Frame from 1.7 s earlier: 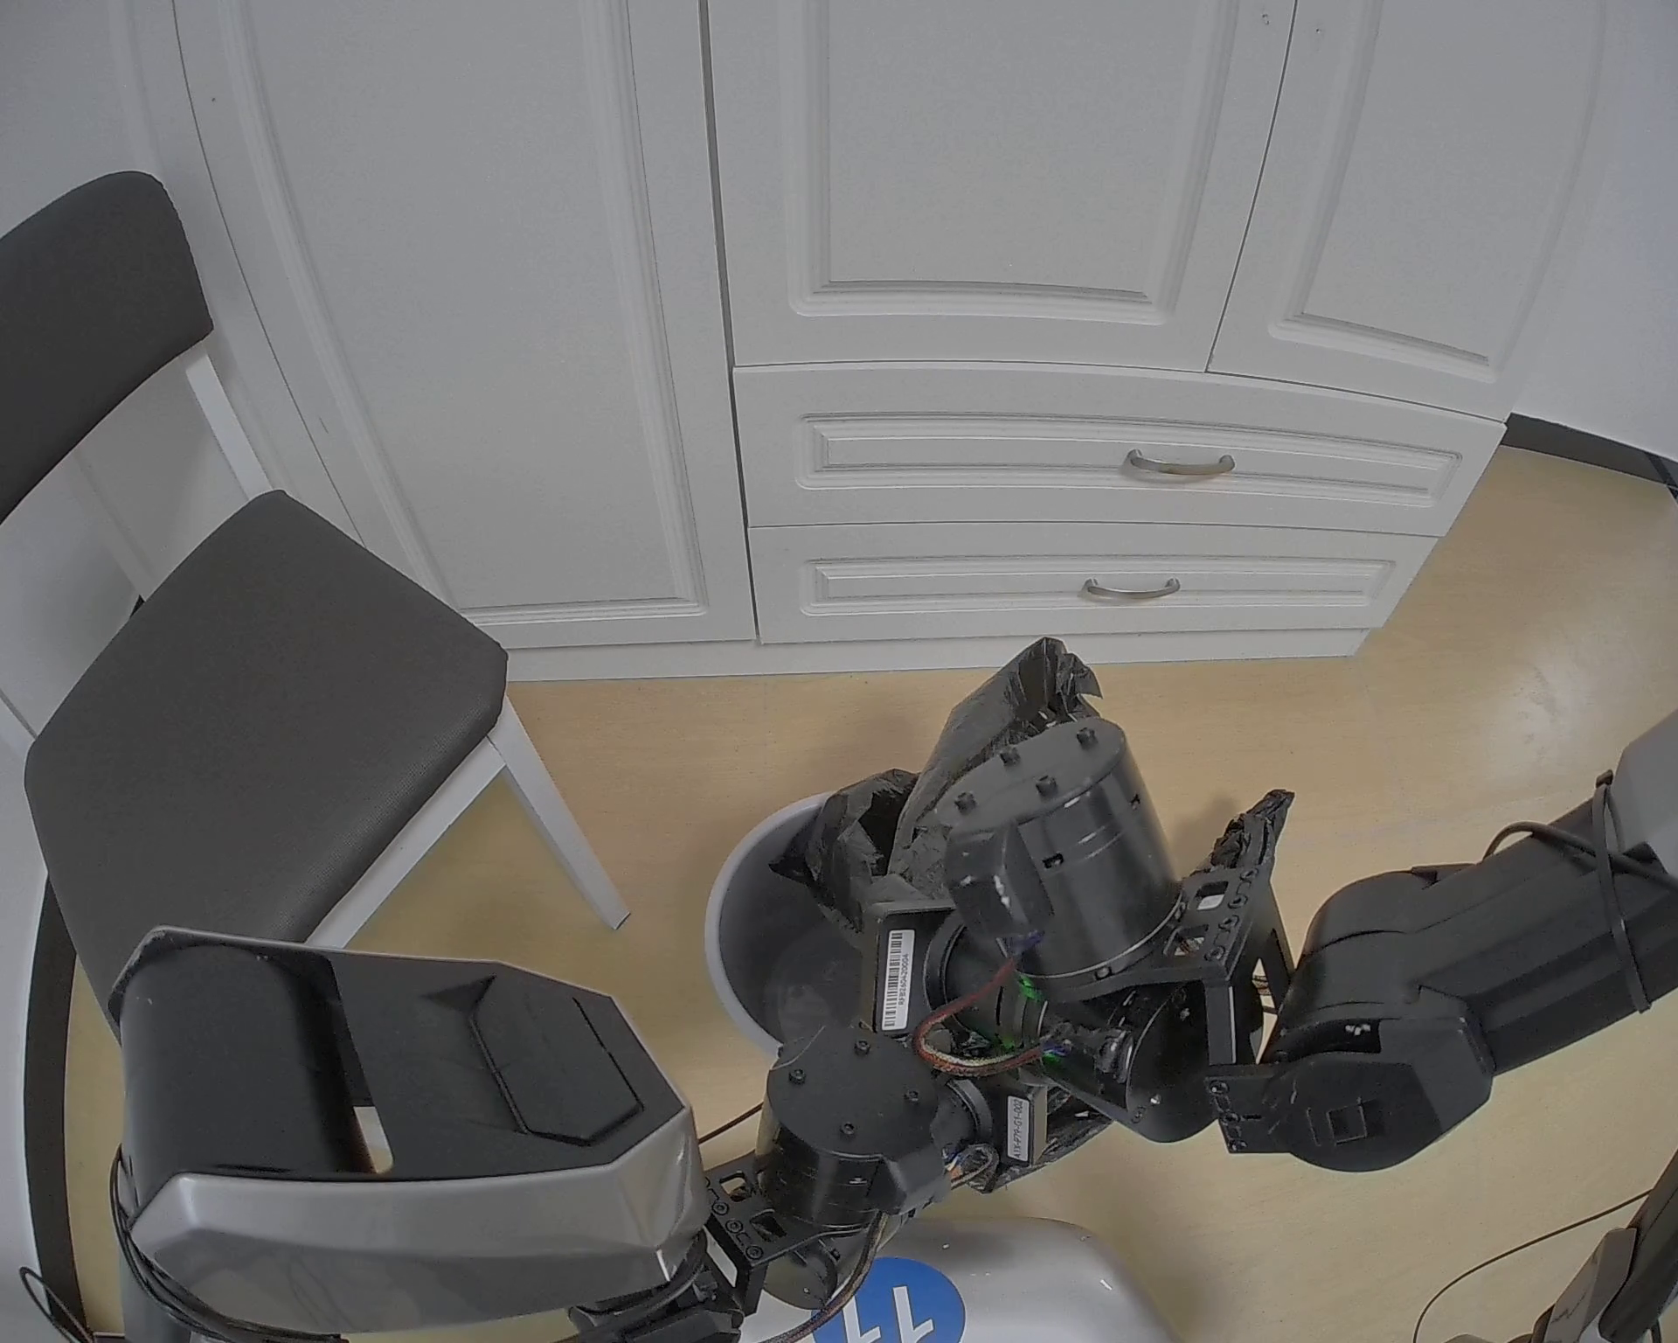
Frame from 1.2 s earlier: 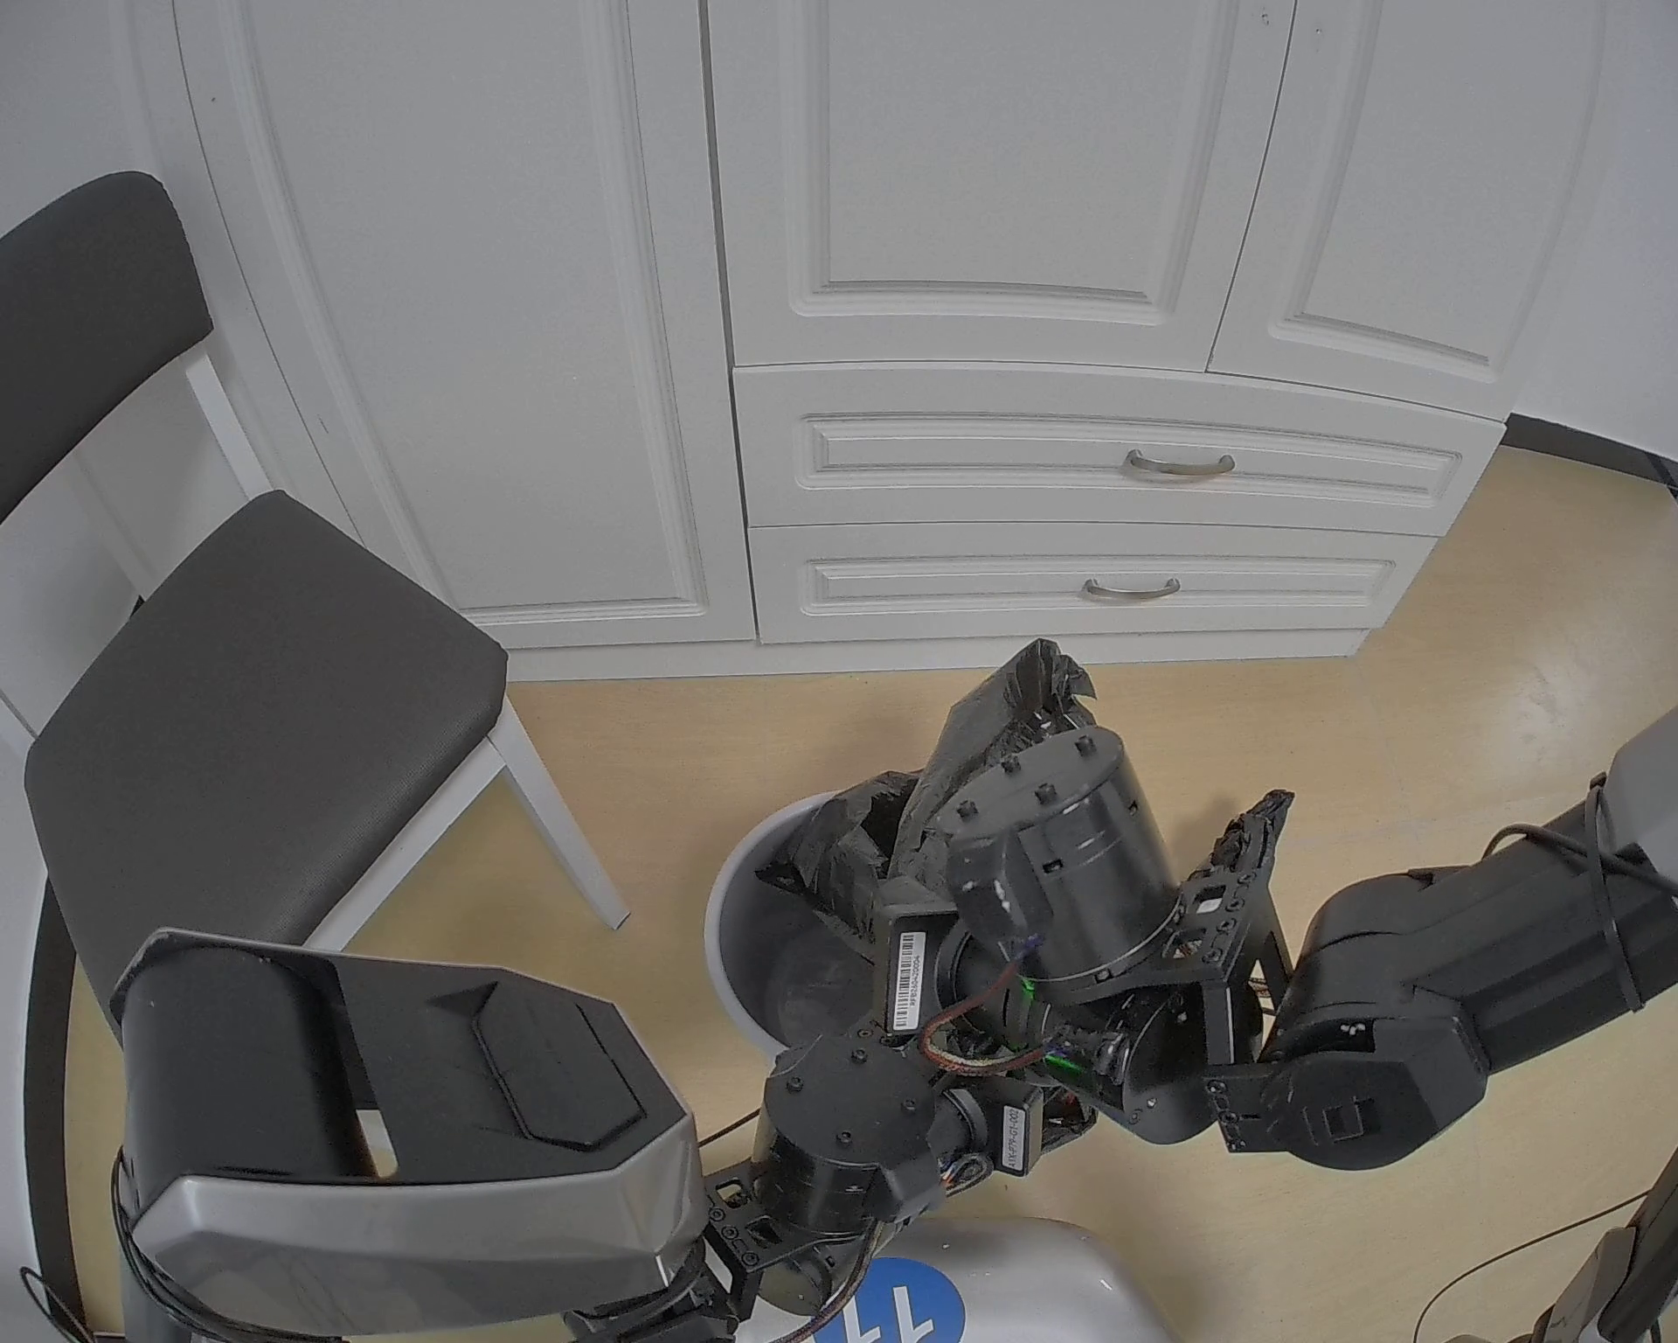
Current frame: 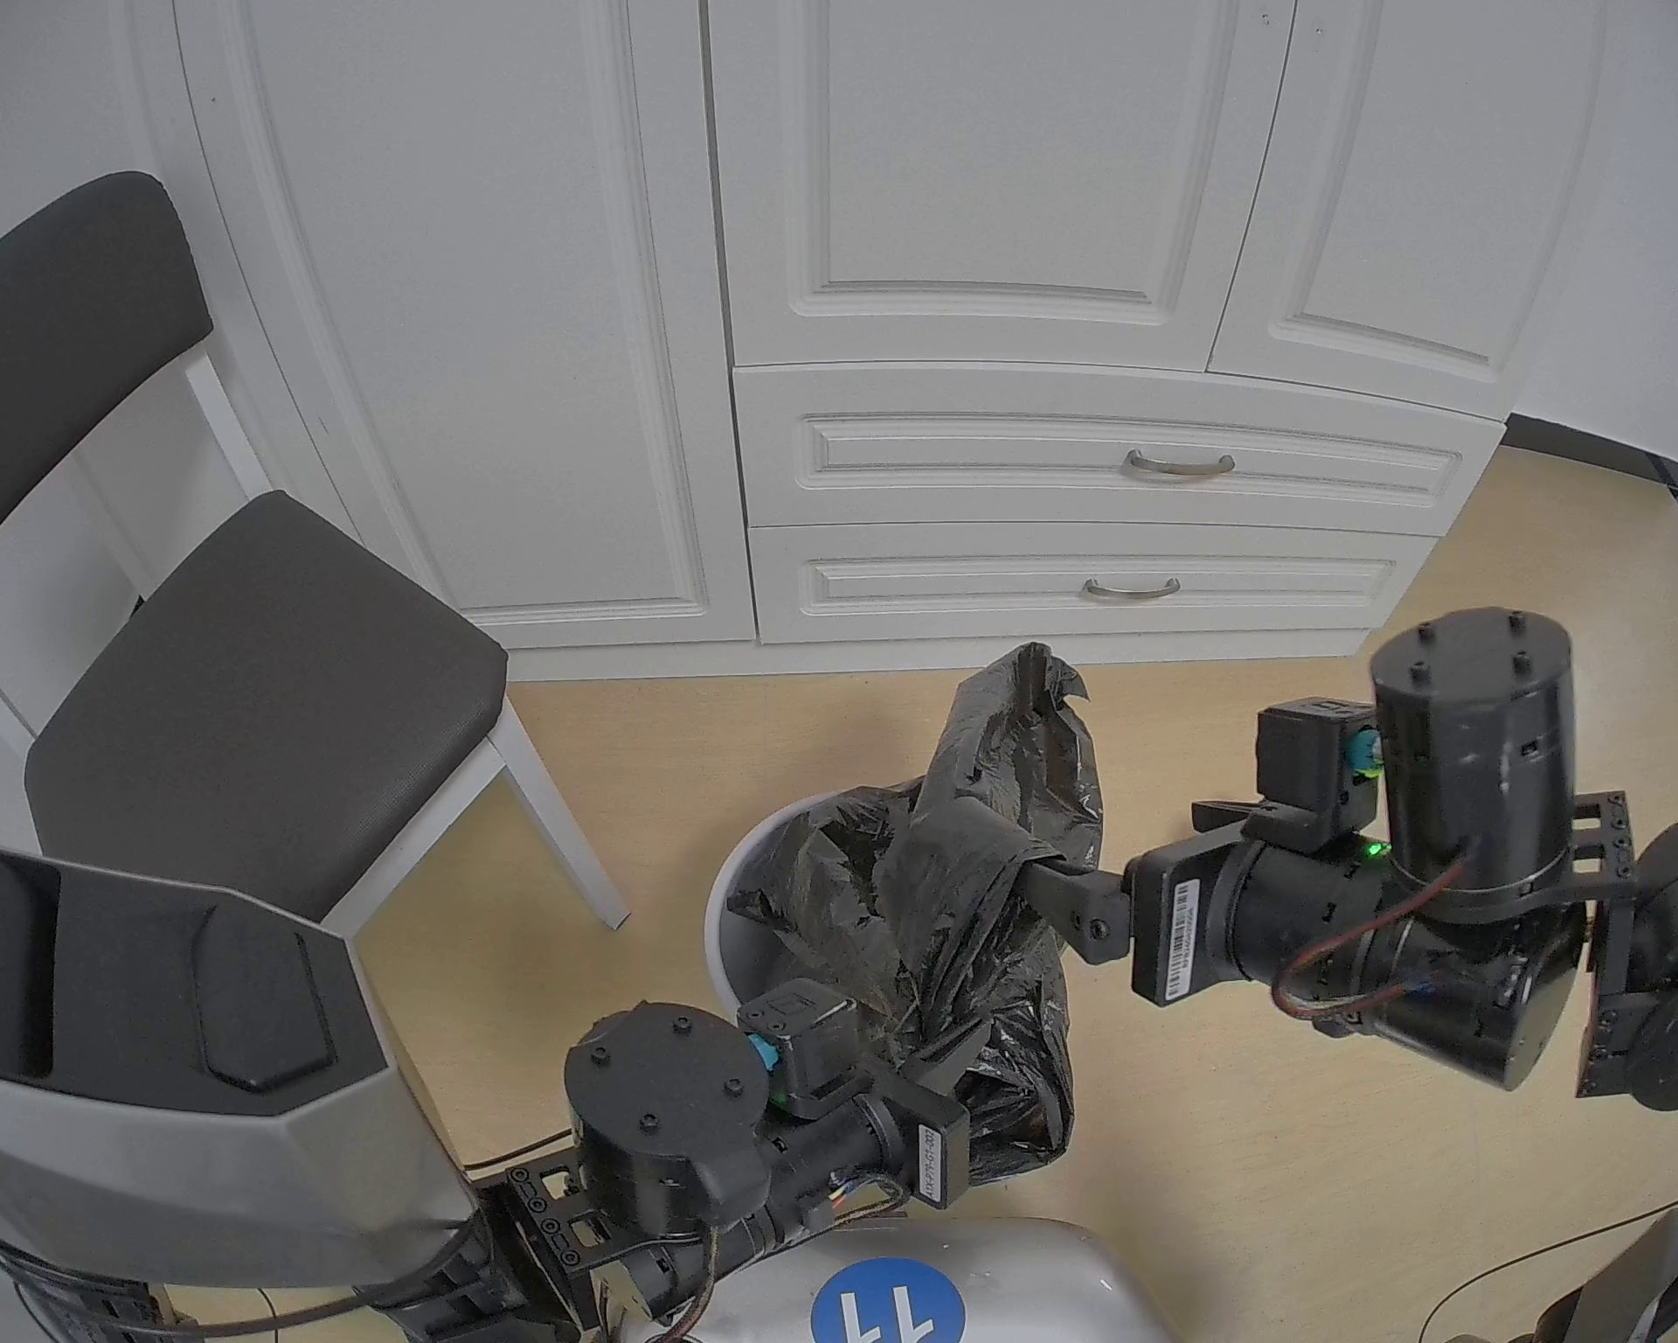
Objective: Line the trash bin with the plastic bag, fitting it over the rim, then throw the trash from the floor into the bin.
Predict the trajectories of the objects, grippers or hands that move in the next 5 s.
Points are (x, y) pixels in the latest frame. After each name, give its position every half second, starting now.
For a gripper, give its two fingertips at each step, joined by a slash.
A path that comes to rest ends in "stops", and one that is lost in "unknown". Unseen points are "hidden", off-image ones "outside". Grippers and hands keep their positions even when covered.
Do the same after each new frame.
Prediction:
black plastic bag: (944, 923) (957, 953) (952, 967) (921, 957) (881, 942) (838, 937) (795, 935) (758, 936) (749, 947) (751, 962) (772, 970)
robot's left gripper: (972, 1021)/(982, 1025) (972, 1030)/(982, 1034) (915, 1037)/(923, 1042) (867, 1026)/(874, 1030) (823, 1019)/(830, 1024) (704, 1000)/(711, 1005) (673, 1011)/(680, 1016) (634, 981)/(640, 985) (622, 992)/(629, 997) (631, 1004)/(638, 1009) (690, 987)/(697, 990)
robot's right gripper: (1027, 861)/(1198, 814) (1100, 868)/(1264, 802) (1141, 824)/(1299, 769) (1153, 808)/(1310, 757) (1237, 776)/(1244, 773) (1235, 777)/(1243, 775) (1198, 812)/(1206, 810) (1065, 807)/(1073, 806) (984, 828)/(991, 828) (907, 905)/(913, 907) (907, 932)/(912, 933)

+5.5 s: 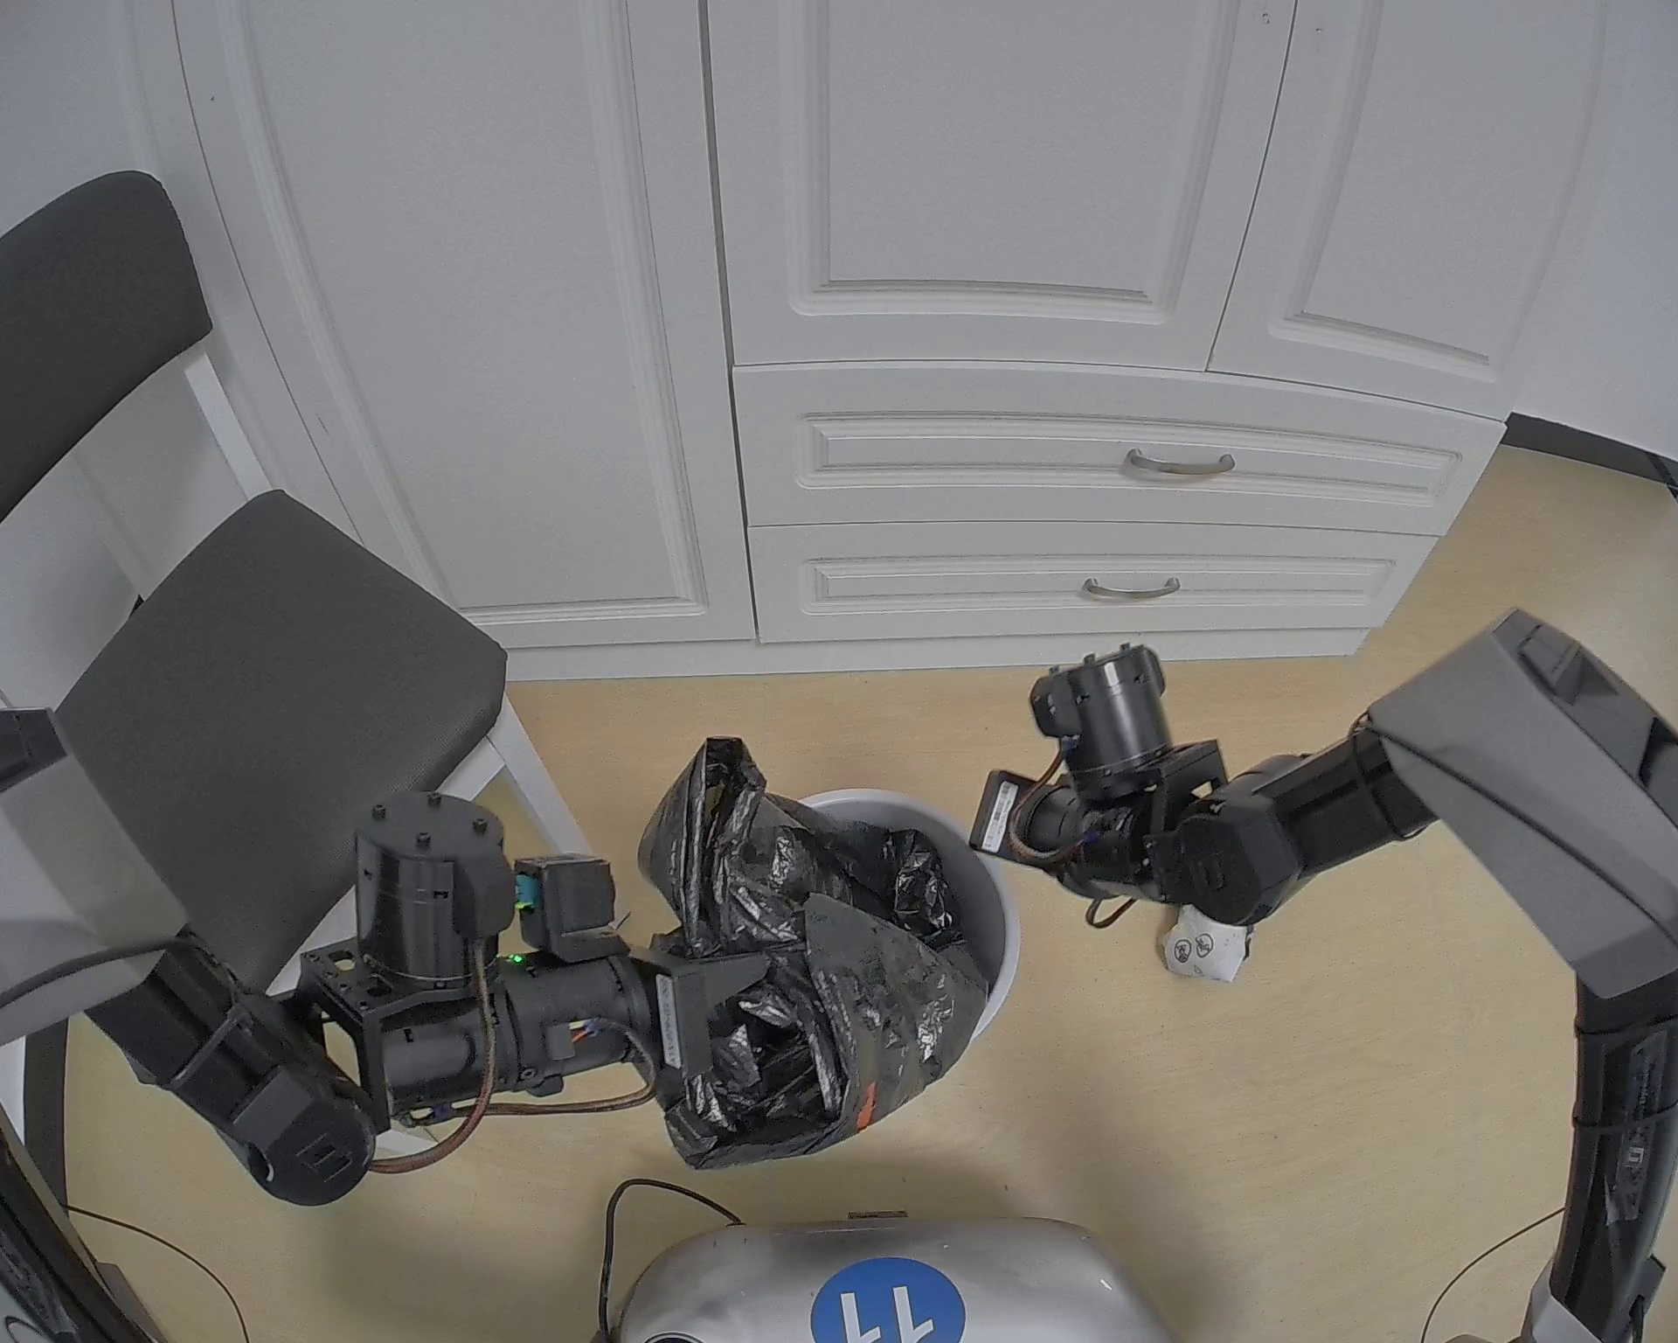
black plastic bag: (805, 965) (865, 902) (861, 931) (857, 959) (852, 941) (854, 917) (856, 939) (842, 950) (838, 948) (828, 945) (818, 949)
robot's left gripper: (753, 962)/(760, 964) (871, 863)/(879, 861) (852, 949)/(860, 951) (845, 987)/(852, 989) (845, 946)/(863, 949) (732, 873)/(886, 914) (644, 885)/(790, 959) (582, 936)/(697, 1035) (624, 925)/(736, 1017) (658, 952)/(726, 1006) (641, 989)/(648, 993)
robot's right gripper: (1004, 823)/(1010, 825) (1066, 720)/(1072, 722) (1090, 690)/(1097, 693) (1070, 725)/(1077, 726) (1063, 765)/(1071, 765) (1041, 801)/(1049, 801) (988, 864)/(996, 864) (960, 894)/(968, 893) (957, 902)/(965, 902) (952, 905)/(960, 904) (924, 863)/(932, 864)

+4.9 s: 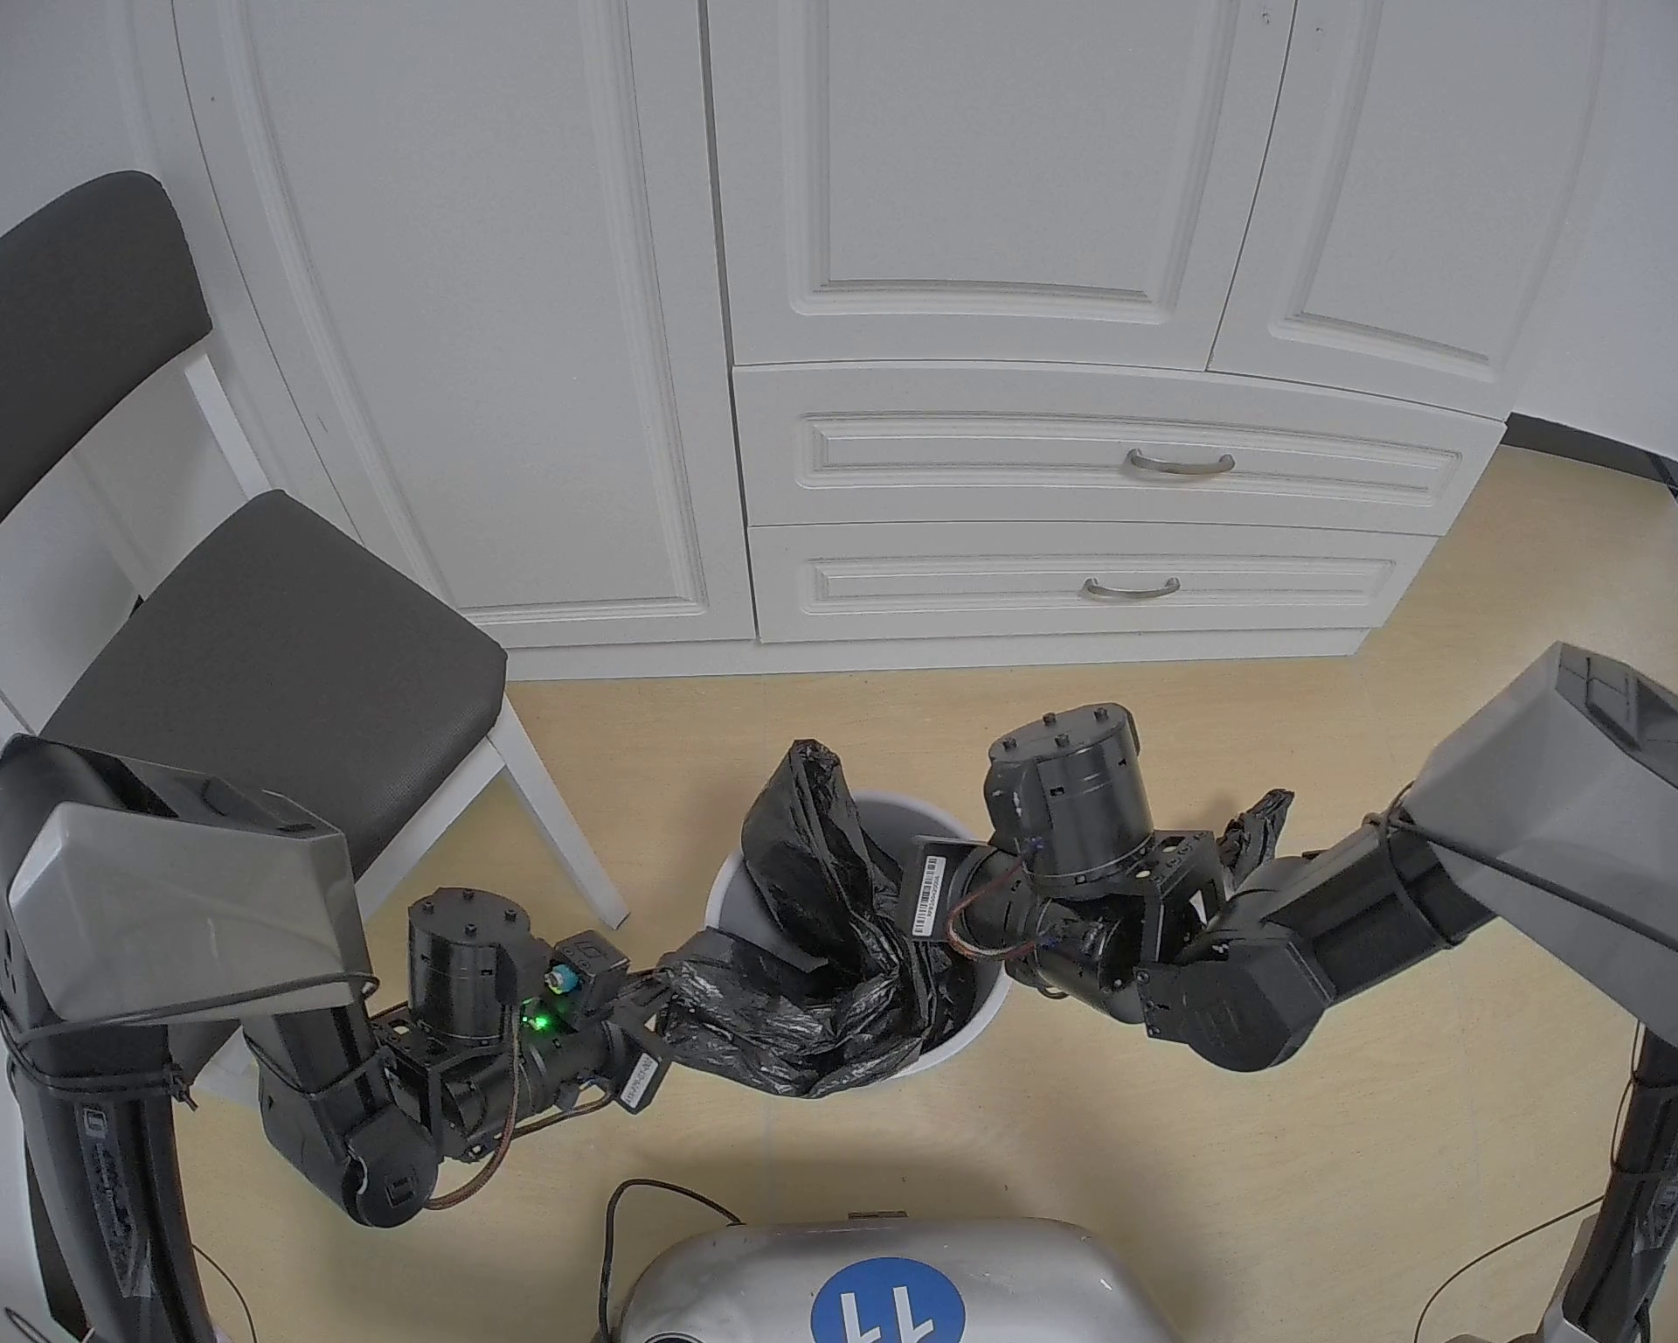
black plastic bag: (821, 950) (808, 946) (804, 944) (808, 944) (813, 942) (820, 938) (829, 932) (840, 924) (845, 929) stops
robot's left gripper: (660, 982)/(666, 986) (588, 996)/(594, 1000) (585, 993)/(590, 998) (587, 993)/(593, 998) (593, 994)/(598, 1000) (574, 976)/(669, 1088) (640, 974)/(754, 1101) (721, 988)/(847, 1085) (693, 977)/(815, 1062) (679, 968)/(802, 1043) (720, 949)/(727, 953)
robot's right gripper: (927, 860)/(935, 860) (899, 876)/(916, 878) (834, 854)/(962, 881) (849, 856)/(967, 889) (903, 867)/(911, 869) (910, 844)/(916, 846) (913, 828)/(919, 830) (930, 855)/(937, 856) (951, 884)/(958, 884) (951, 885)/(958, 885) (981, 900)/(989, 899)

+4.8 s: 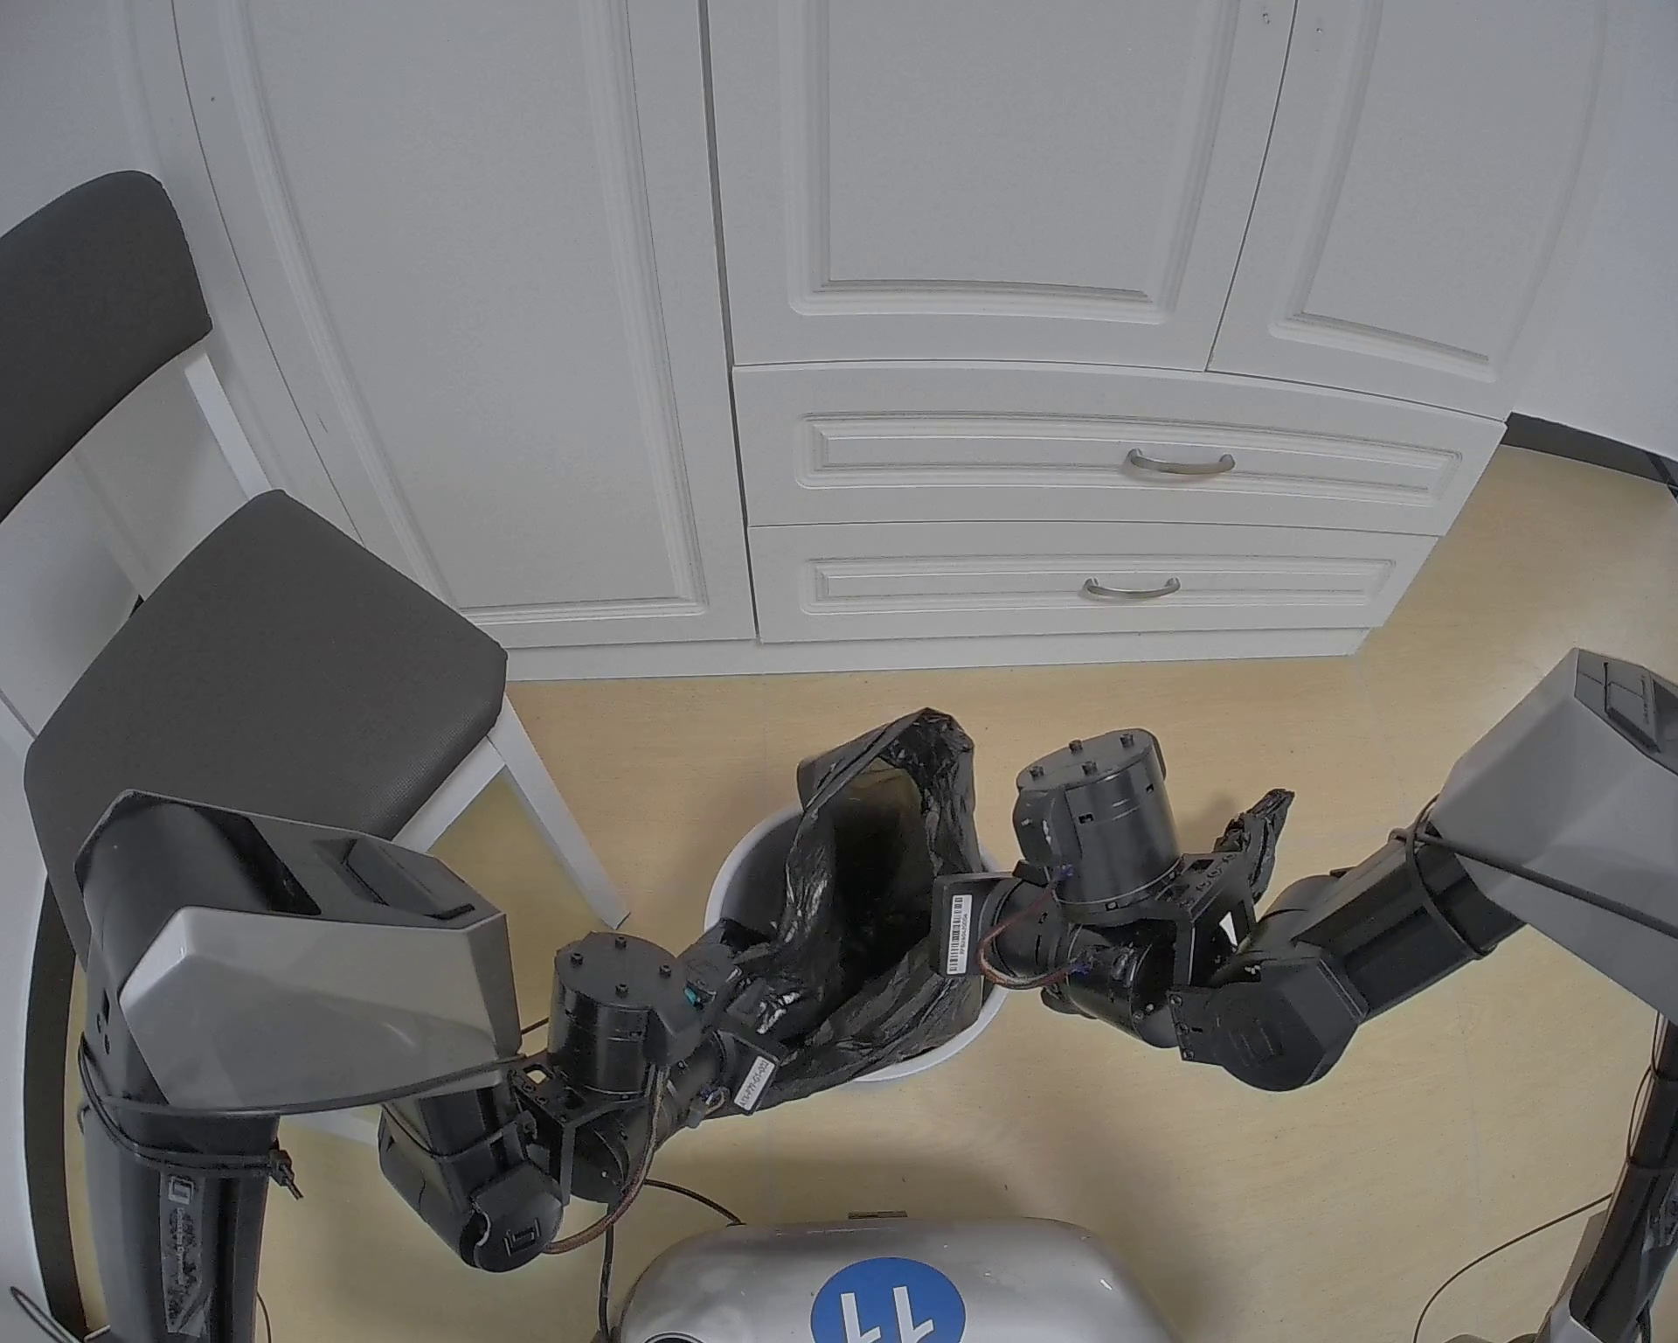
black plastic bag: (855, 918) (860, 929) (873, 981) (881, 1005) (857, 950) (857, 926) (867, 920) (870, 919) (868, 921) (855, 908) (848, 904)
robot's left gripper: (727, 970)/(757, 987) (703, 909)/(710, 912) (667, 907)/(674, 910) (667, 919)/(675, 923) (656, 882)/(662, 884) (655, 833)/(661, 835) (675, 808)/(681, 809) (675, 822)/(682, 823) (666, 810)/(673, 811) (662, 799)/(669, 800) (608, 805)/(699, 818)
robot's right gripper: (959, 889)/(966, 889) (1044, 925)/(1051, 923) (1140, 983)/(1145, 979) (1140, 1027)/(1145, 1022) (1093, 932)/(1098, 929) (1084, 903)/(1089, 901) (1105, 875)/(1116, 873) (1067, 924)/(1181, 875) (1005, 832)/(1122, 803) (974, 745)/(1085, 757) (972, 752)/(1080, 768)

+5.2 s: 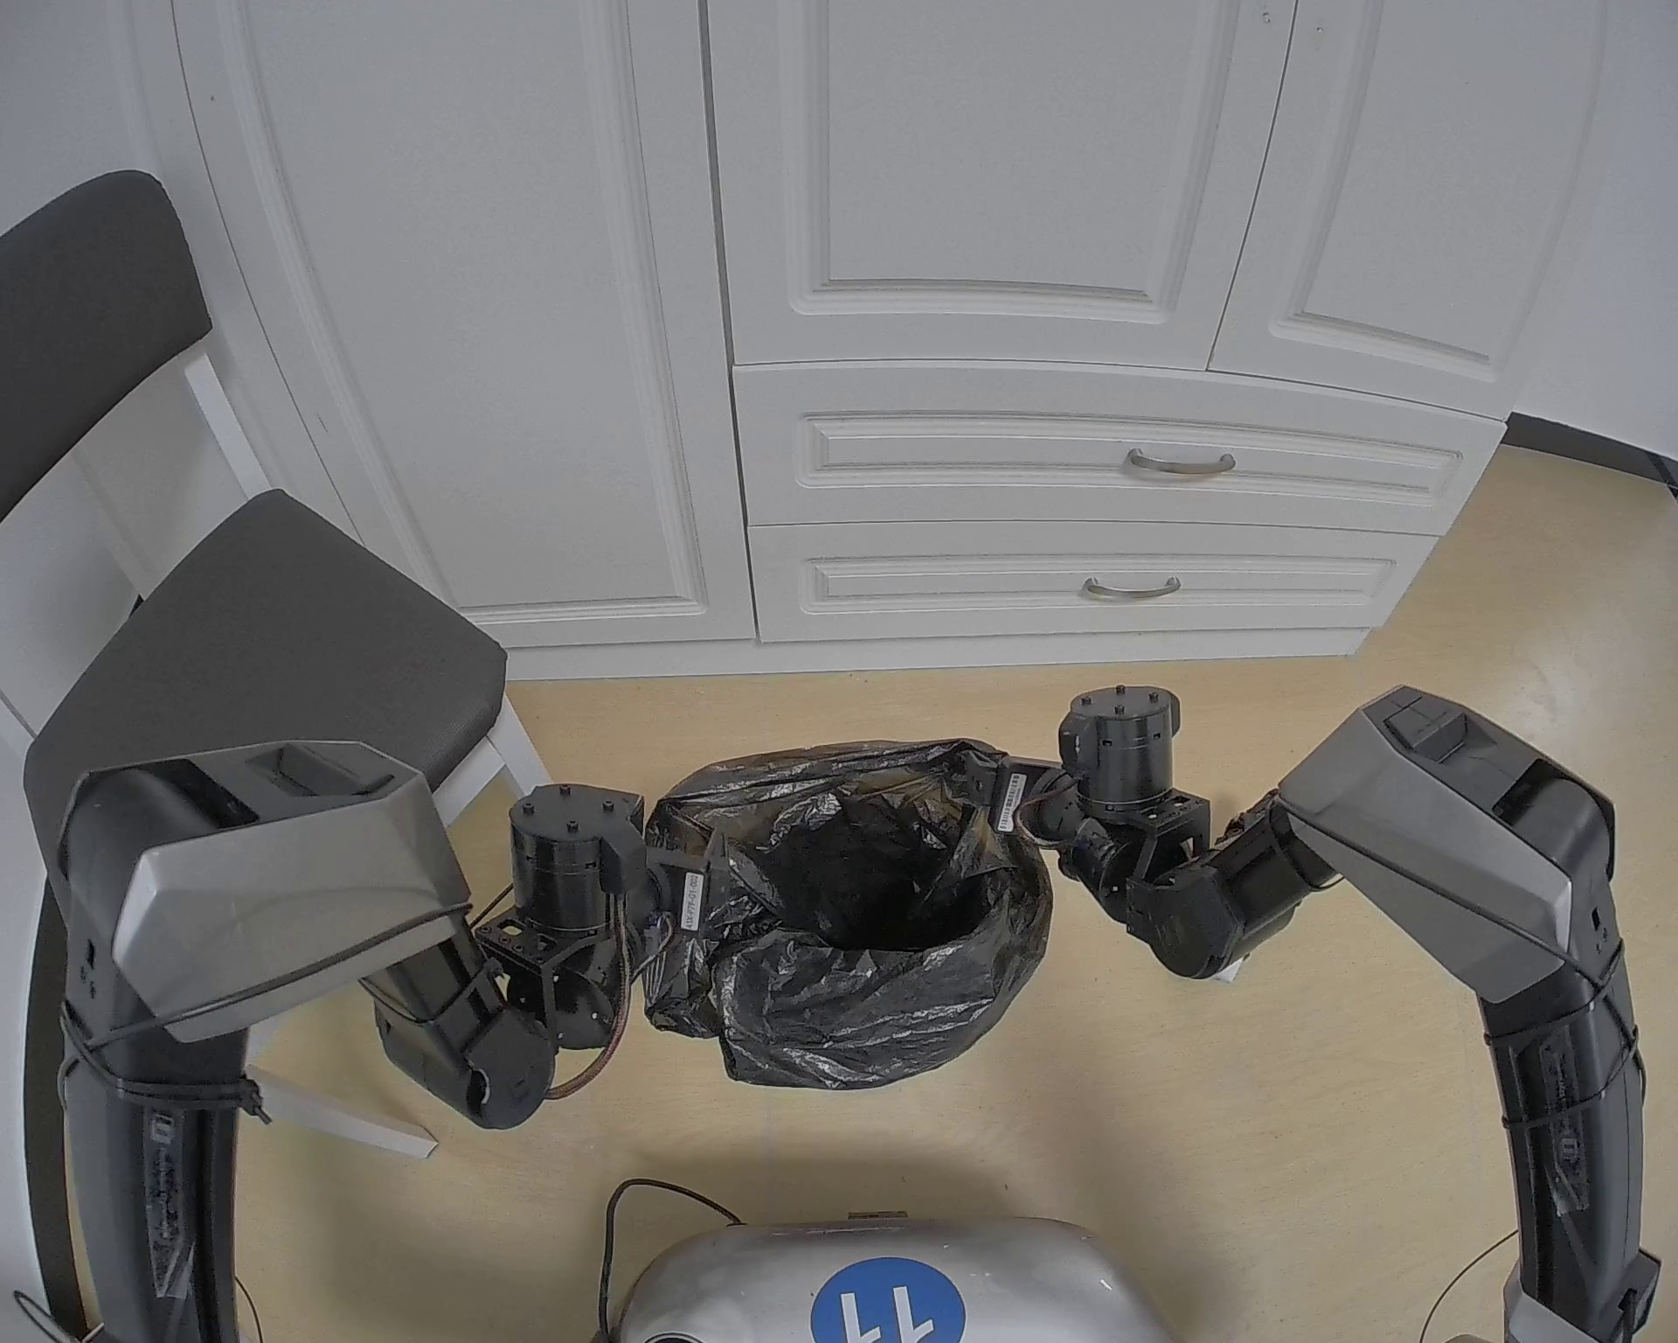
robot's left gripper: (586, 812)/(715, 836) (561, 816)/(690, 837) (567, 817)/(686, 822) (576, 811)/(690, 801) (574, 858)/(685, 853) (578, 817)/(691, 806) (587, 813)/(701, 801) (587, 810)/(701, 797) (589, 808)/(701, 794) (578, 842)/(689, 831) (559, 846)/(674, 835)
robot's right gripper: (976, 757)/(1088, 770) (1008, 791)/(1119, 792) (1023, 798)/(1129, 801) (1022, 786)/(1124, 796) (1027, 812)/(1127, 821) (1032, 748)/(1134, 769) (992, 790)/(1095, 804) (982, 803)/(1084, 816) (993, 820)/(1091, 834) (993, 843)/(1090, 855) (998, 838)/(1095, 850)

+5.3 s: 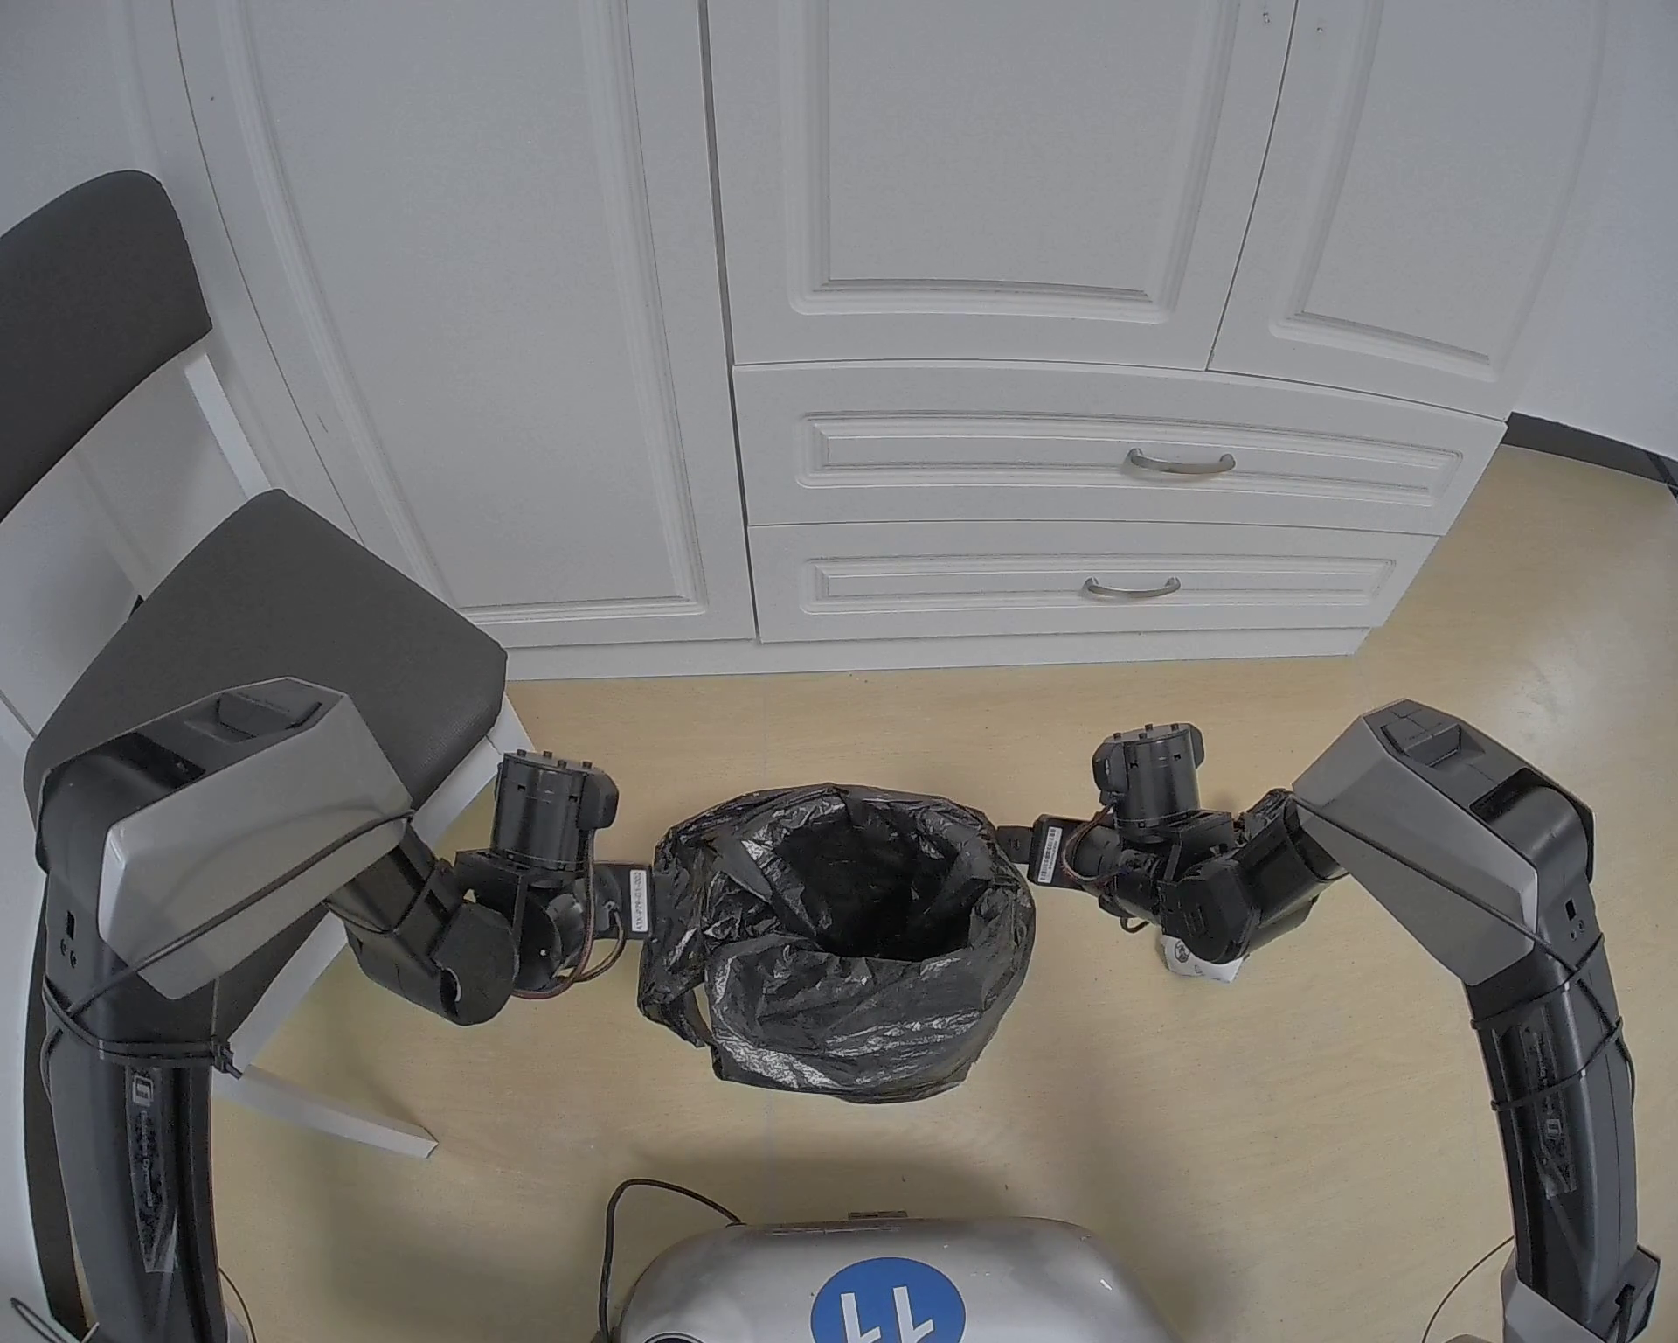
robot's left gripper: (546, 876)/(664, 879) (564, 931)/(676, 936) (579, 940)/(686, 937) (580, 940)/(688, 932) (540, 958)/(654, 952) (526, 942)/(640, 933) (500, 929)/(611, 913) (480, 939)/(589, 922) (474, 946)/(583, 928) (458, 941)/(566, 921) (451, 935)/(558, 914)
robot's right gripper: (1004, 833)/(1103, 846) (1011, 838)/(1112, 848) (1023, 844)/(1124, 850) (1023, 847)/(1128, 846) (1026, 923)/(1130, 908) (1007, 925)/(1105, 920) (1000, 842)/(1090, 866) (1054, 890)/(1145, 887) (1041, 1025)/(1089, 945) (972, 1017)/(1016, 929) (1002, 946)/(1005, 941)

